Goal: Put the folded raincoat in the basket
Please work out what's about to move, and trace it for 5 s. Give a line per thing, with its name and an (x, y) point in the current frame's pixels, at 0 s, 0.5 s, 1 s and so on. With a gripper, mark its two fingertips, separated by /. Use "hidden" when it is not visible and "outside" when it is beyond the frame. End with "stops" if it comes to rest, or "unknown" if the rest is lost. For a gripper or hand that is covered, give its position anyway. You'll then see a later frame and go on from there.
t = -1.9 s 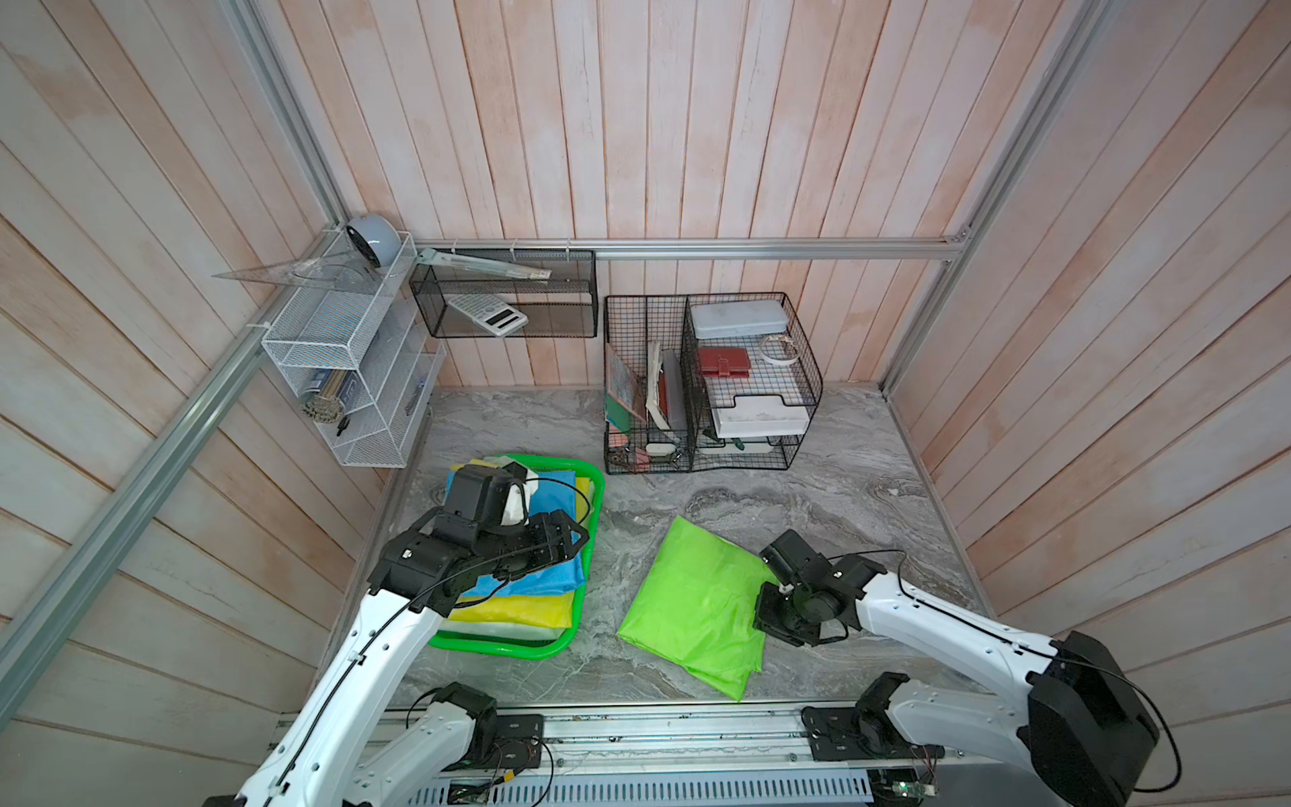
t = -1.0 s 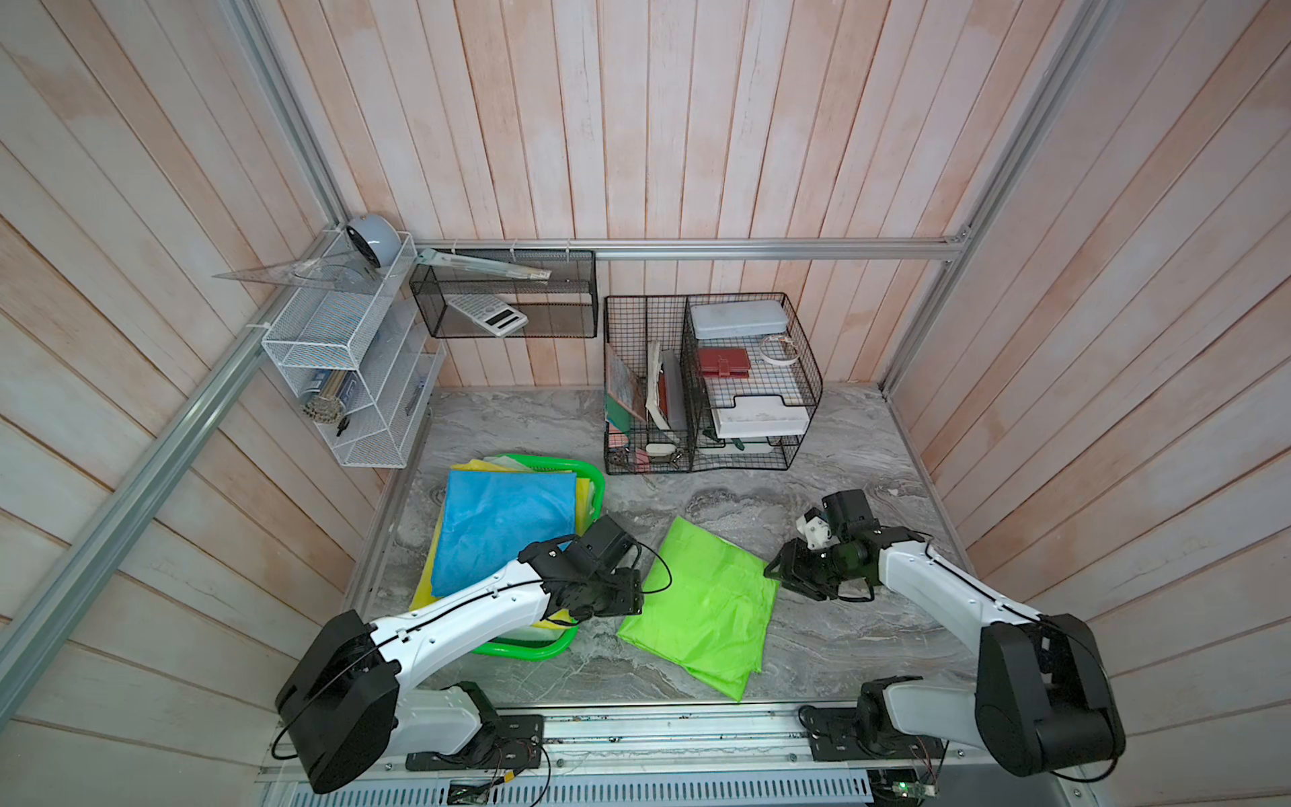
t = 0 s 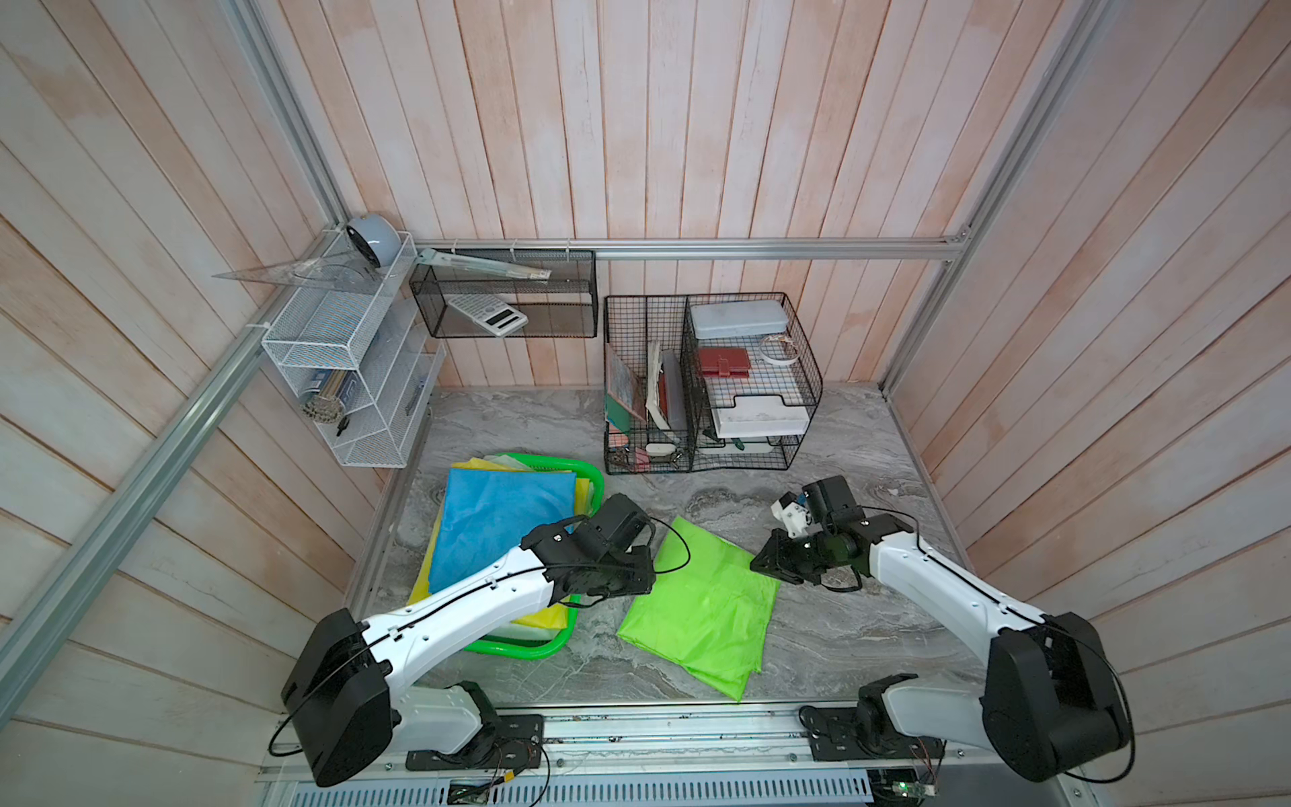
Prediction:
folded lime-green raincoat: (702, 605) (702, 605) (706, 603) (709, 597) (709, 594) (708, 591) (713, 588) (720, 587) (720, 587) (720, 587) (720, 566)
robot's left gripper: (637, 581)/(655, 579) (627, 630)/(642, 630) (629, 628)/(644, 627) (632, 625)/(647, 624) (641, 608)/(657, 608) (636, 615)/(653, 615) (640, 610)/(661, 609) (626, 612)/(659, 610) (633, 617)/(663, 614) (656, 614)/(656, 614) (647, 581)/(648, 581)
robot's right gripper: (751, 566)/(756, 569) (756, 580)/(758, 580) (774, 585)/(775, 585) (766, 574)/(780, 577) (771, 551)/(798, 561) (760, 560)/(781, 569) (766, 562)/(768, 563) (780, 563)/(782, 564) (780, 563)/(782, 564) (780, 564)/(782, 565) (784, 550)/(786, 551)

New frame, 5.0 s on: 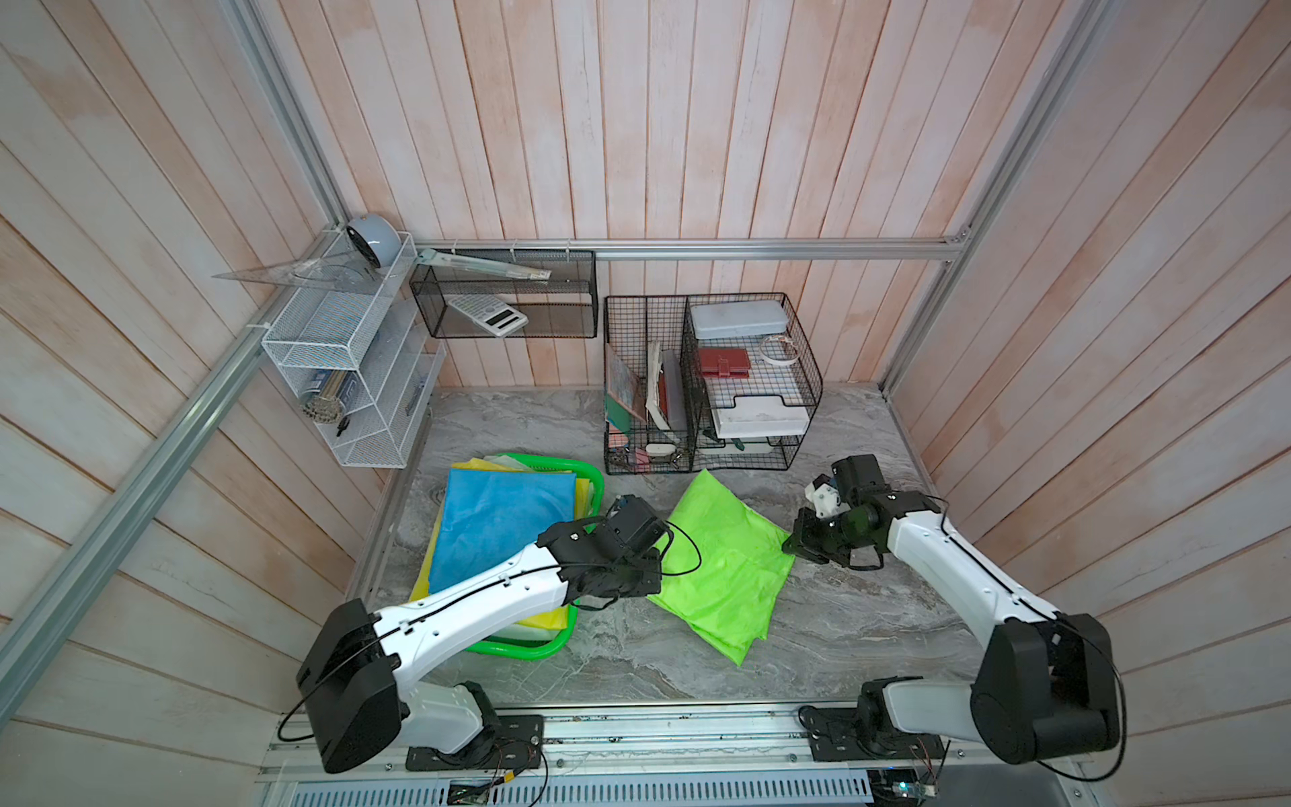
folded lime-green raincoat: (720, 565) (628, 521) (559, 511) (529, 514) (512, 519) (505, 524) stops
robot's left gripper: (646, 577)/(647, 577) (546, 526)/(547, 526) (475, 538)/(476, 537) (442, 562)/(443, 562) (432, 570)/(433, 569) (411, 583)/(449, 557) (420, 541)/(454, 517) (464, 519)/(485, 503) (463, 535)/(484, 519) (456, 523)/(487, 500) (440, 495)/(491, 474)
robot's right gripper: (783, 547)/(785, 548) (703, 494)/(705, 494) (627, 489)/(629, 490) (578, 479)/(580, 479) (563, 482)/(565, 483) (558, 480)/(577, 484) (576, 455)/(601, 457) (616, 507)/(637, 508) (634, 524)/(654, 524) (651, 519)/(673, 517) (737, 499)/(771, 494)

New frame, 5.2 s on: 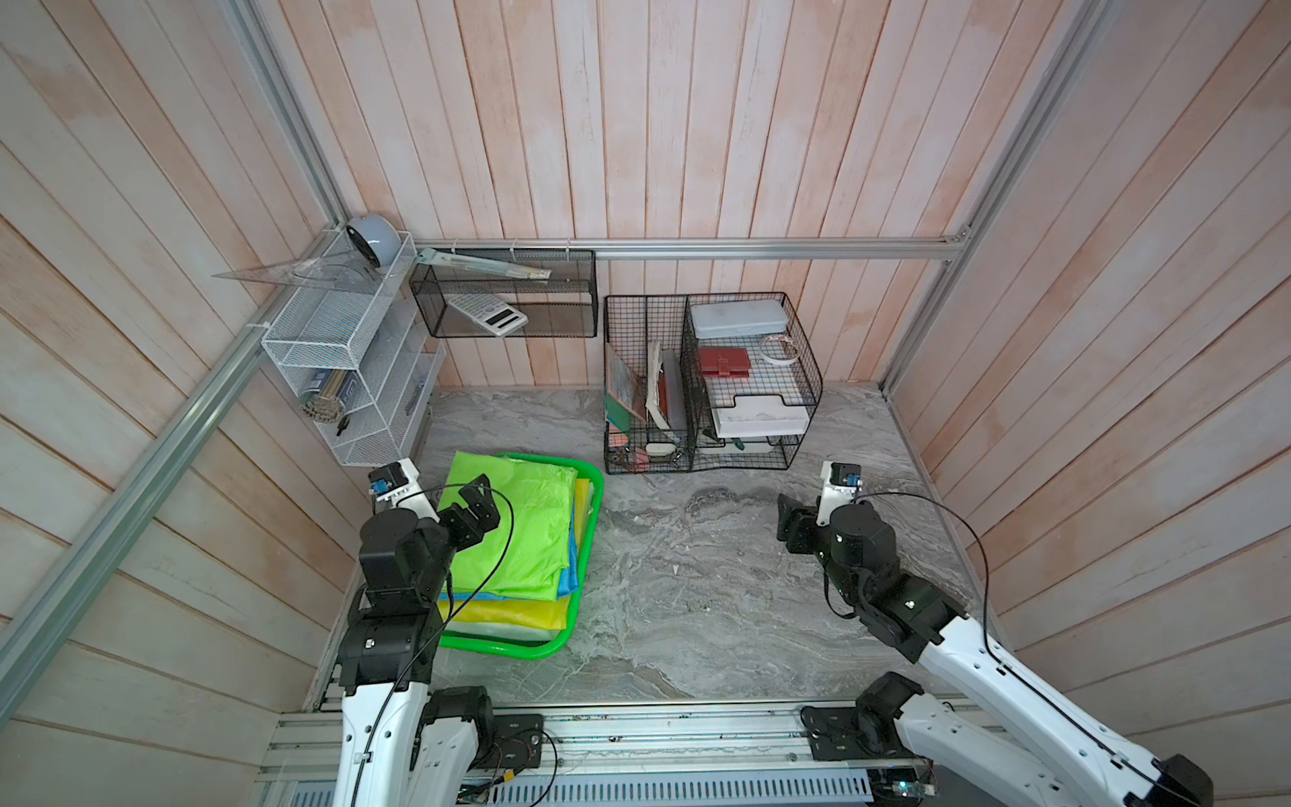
folded lime-green raincoat: (500, 527) (500, 527) (501, 527) (502, 527) (539, 543) (629, 537) (680, 530) (677, 530) (661, 532) (661, 529) (732, 502)
green plastic basket: (508, 561) (508, 561) (508, 561) (508, 561) (537, 575) (633, 569) (680, 557) (677, 558) (661, 561) (662, 557) (730, 528)
robot's left gripper: (435, 502)/(486, 479) (440, 527)/(483, 496) (446, 552)/(489, 520) stops
robot's right gripper: (779, 497)/(816, 499) (654, 503)/(679, 506) (591, 487)/(611, 495) (588, 489)/(594, 493) (630, 518)/(635, 522) (734, 544)/(737, 550) (787, 563)/(789, 572) (739, 589)/(749, 607) (700, 595)/(705, 603) (712, 585)/(714, 591) (758, 567)/(759, 577)

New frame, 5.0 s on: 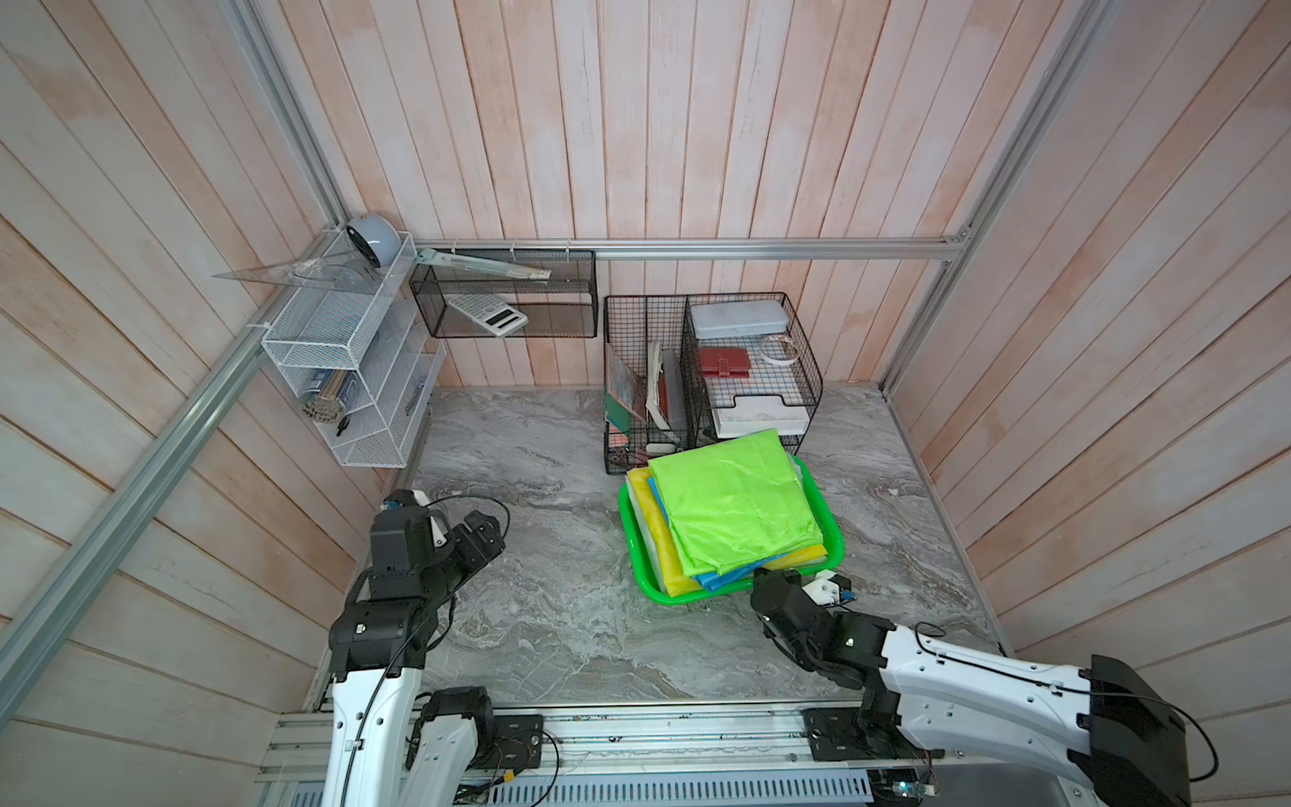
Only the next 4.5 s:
robot's left gripper: (453, 554)/(496, 522) (453, 554)/(496, 522) (454, 554)/(497, 522) (454, 546)/(496, 515) (441, 534)/(486, 506) (439, 539)/(486, 516) (459, 503)/(508, 491) stops
robot's right gripper: (759, 569)/(760, 576) (720, 559)/(723, 580) (713, 603)/(722, 618) (734, 524)/(756, 522) (908, 489)/(937, 507) (877, 525)/(909, 540) (859, 504)/(890, 512) (820, 485)/(854, 488) (823, 474)/(870, 482) (819, 475)/(866, 481)

